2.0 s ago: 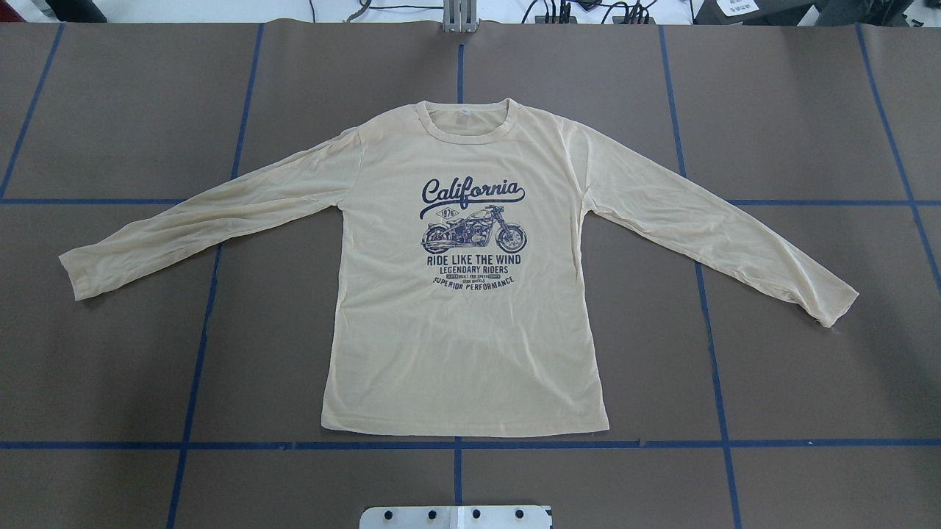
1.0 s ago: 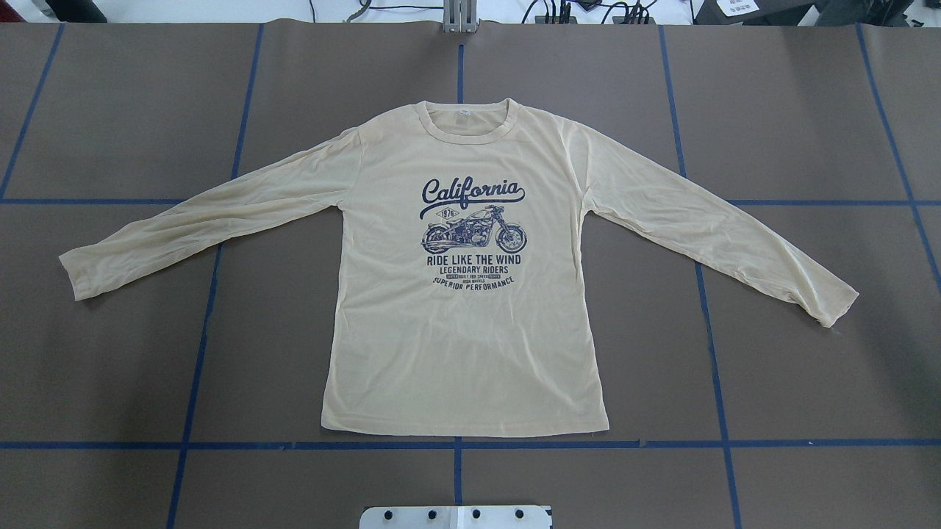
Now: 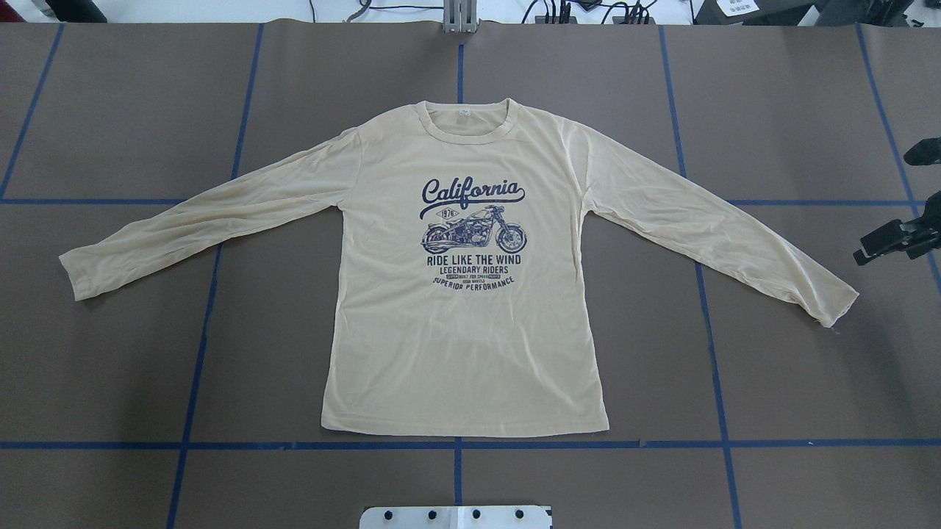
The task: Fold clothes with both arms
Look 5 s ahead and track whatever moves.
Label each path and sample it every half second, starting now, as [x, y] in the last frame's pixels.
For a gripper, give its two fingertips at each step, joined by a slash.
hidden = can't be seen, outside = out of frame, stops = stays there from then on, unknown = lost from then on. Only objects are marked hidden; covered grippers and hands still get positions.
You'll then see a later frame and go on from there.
cream long-sleeve shirt: [462, 260] [462, 260] [462, 260] [462, 260] [461, 260] [451, 257] [441, 255] [432, 258] stops
robot's right gripper: [861, 260]/[910, 254] [839, 279]/[887, 275] [826, 287]/[872, 286] [838, 289]/[847, 289] [810, 266]/[810, 266] [689, 166]/[689, 167] [570, 107]/[571, 107] [460, 99]/[460, 100] [367, 138]/[369, 138] [315, 162]/[343, 166] [323, 139]/[384, 153]

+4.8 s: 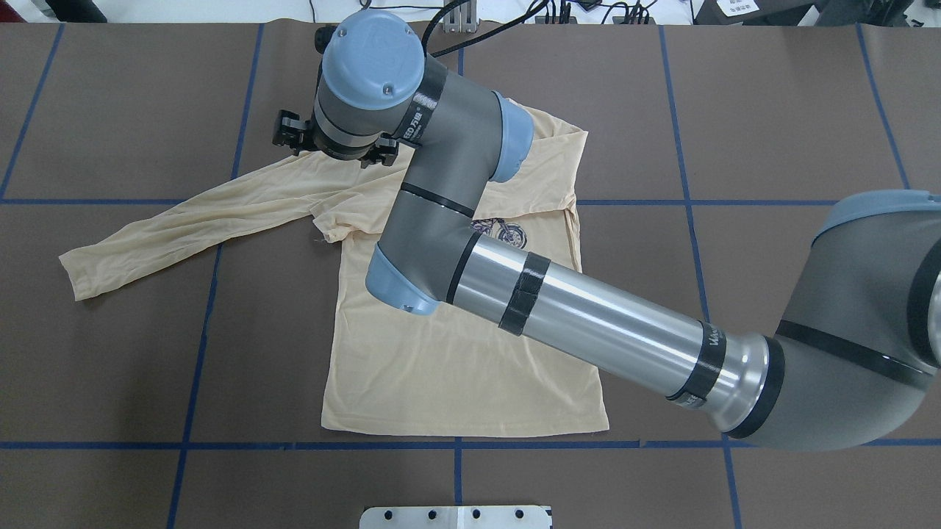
cream long-sleeve shirt: [428, 262] [428, 262] [428, 262] [428, 262] [428, 262] [428, 262] [428, 262] [428, 262] [432, 259] [442, 262] [453, 265]
robot's left gripper: outside outside [17, 228]/[59, 246] [49, 235]/[77, 247] [54, 242]/[78, 251] [59, 253]/[77, 260] [69, 260]/[75, 262] [70, 246]/[70, 246] [119, 136]/[119, 136] [284, 111]/[284, 111] [408, 111]/[408, 111]
robot's right gripper: [305, 151]/[361, 162] [435, 132]/[491, 150] [598, 141]/[647, 161] [675, 148]/[724, 168] [693, 156]/[742, 176] [693, 156]/[742, 176] [694, 157]/[743, 177] [713, 149]/[762, 170] [770, 152]/[818, 170] [788, 150]/[837, 167] [806, 142]/[855, 160]

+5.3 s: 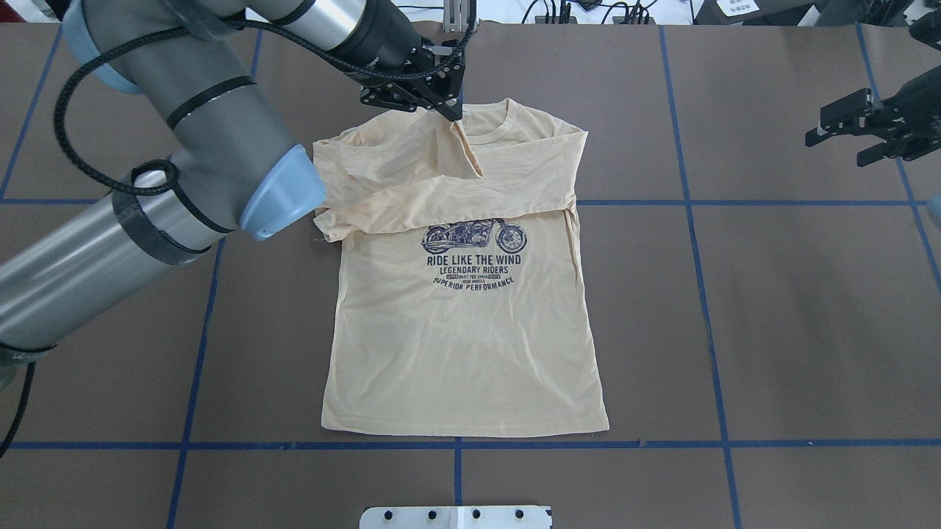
robot's left gripper: [458, 114]/[458, 114] [527, 114]/[527, 114] [509, 117]/[554, 104] [435, 144]/[494, 128] [353, 163]/[408, 152] [336, 170]/[389, 161] stops
robot's right gripper: [809, 142]/[858, 160] [810, 141]/[859, 159] [809, 140]/[857, 158] [754, 159]/[804, 182] [630, 242]/[678, 273] [574, 334]/[618, 370] [580, 379]/[623, 412] [579, 398]/[619, 427] [583, 405]/[614, 429] [596, 421]/[598, 423] [601, 427]/[602, 427]

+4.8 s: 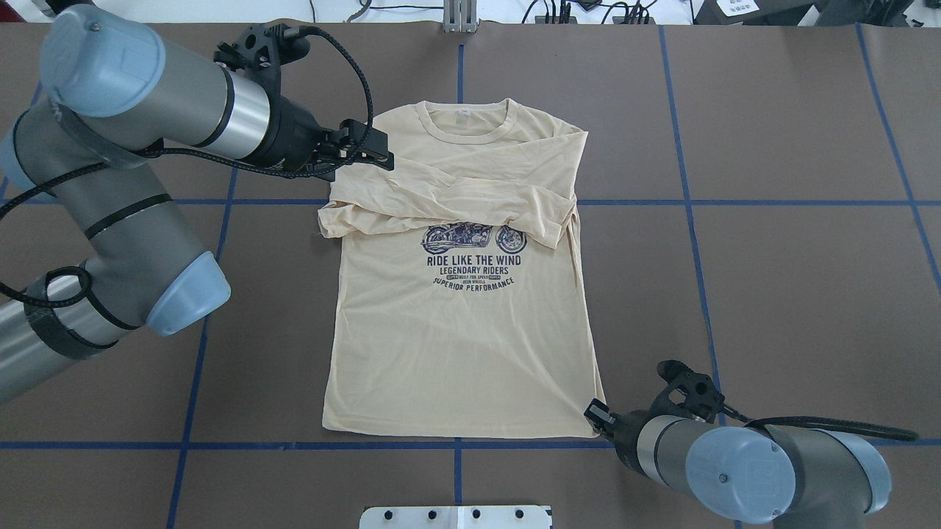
cream long-sleeve shirt: [460, 270] [461, 272] [462, 273] [463, 275] [463, 275] [463, 275] [463, 275] [463, 278] [462, 296] [461, 299] [459, 274]
robot's left gripper: [336, 174]/[390, 164] [314, 218]/[365, 197] [316, 345]/[365, 321] [319, 435]/[363, 414] [325, 445]/[364, 426] [325, 436]/[361, 419] [332, 434]/[354, 423] [333, 420]/[334, 420] [319, 440]/[320, 440] [324, 459]/[325, 458] [332, 349]/[333, 348]
robot's right gripper: [599, 426]/[600, 427] [610, 428]/[611, 429] [612, 429]/[613, 430] [610, 429]/[610, 429] [611, 428]/[611, 429] [612, 428]/[613, 428] [612, 427]/[613, 428] [612, 427]/[612, 428] [621, 434]/[622, 435] [629, 445]/[630, 446] [628, 349]/[629, 350]

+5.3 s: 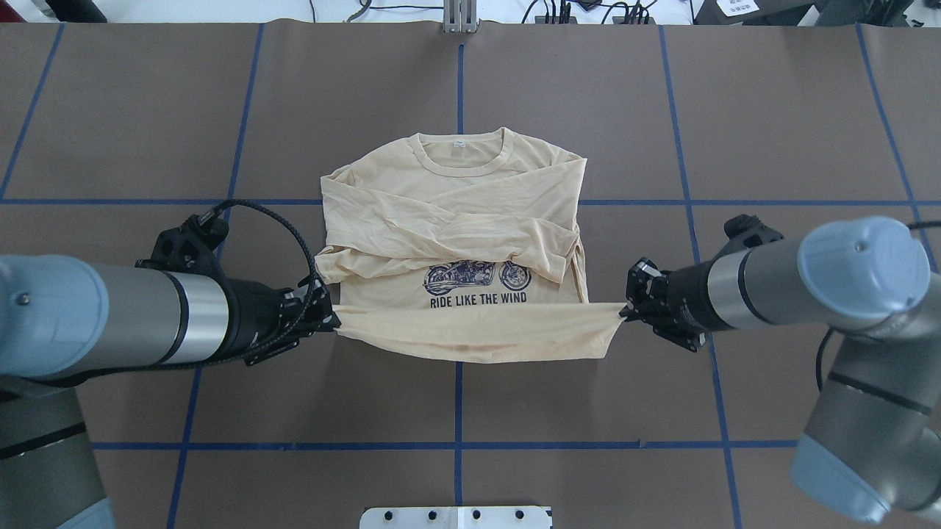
cream long-sleeve shirt: [457, 250] [453, 225] [452, 217] [451, 211] stops
robot's left gripper: [336, 279]/[337, 278] [309, 196]/[310, 195] [316, 158]/[317, 157] [314, 151]/[315, 150] [320, 150]/[321, 149] [317, 154]/[318, 154] [309, 157]/[319, 148] [299, 128]/[315, 114] [293, 117]/[309, 102] [288, 120]/[304, 105] [285, 120]/[301, 105]
robot's right gripper: [622, 273]/[622, 274] [612, 195]/[613, 196] [596, 161]/[596, 161] [583, 141]/[584, 142] [570, 135]/[573, 138] [569, 135]/[574, 139] [562, 124]/[586, 145] [557, 121]/[586, 144] [528, 131]/[558, 156] [507, 133]/[537, 157] [505, 141]/[532, 162]

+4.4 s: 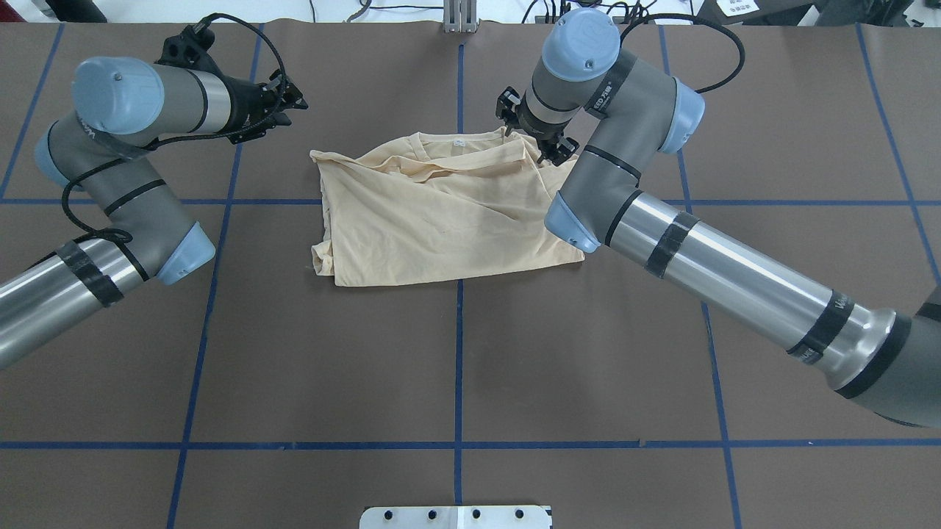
robot's left gripper: [289, 119]/[304, 104] [287, 119]/[302, 104] [281, 123]/[296, 108] [276, 125]/[291, 111] [273, 127]/[288, 113] [269, 129]/[285, 115] stops
robot's right gripper: [510, 134]/[540, 159] [505, 139]/[532, 162] [509, 144]/[530, 161] [519, 150]/[519, 150] [534, 130]/[534, 130] [565, 123]/[566, 123] [573, 123]/[573, 124] [571, 122]/[583, 131] [556, 136]/[581, 154] [563, 201]/[591, 222] [560, 234]/[587, 252]

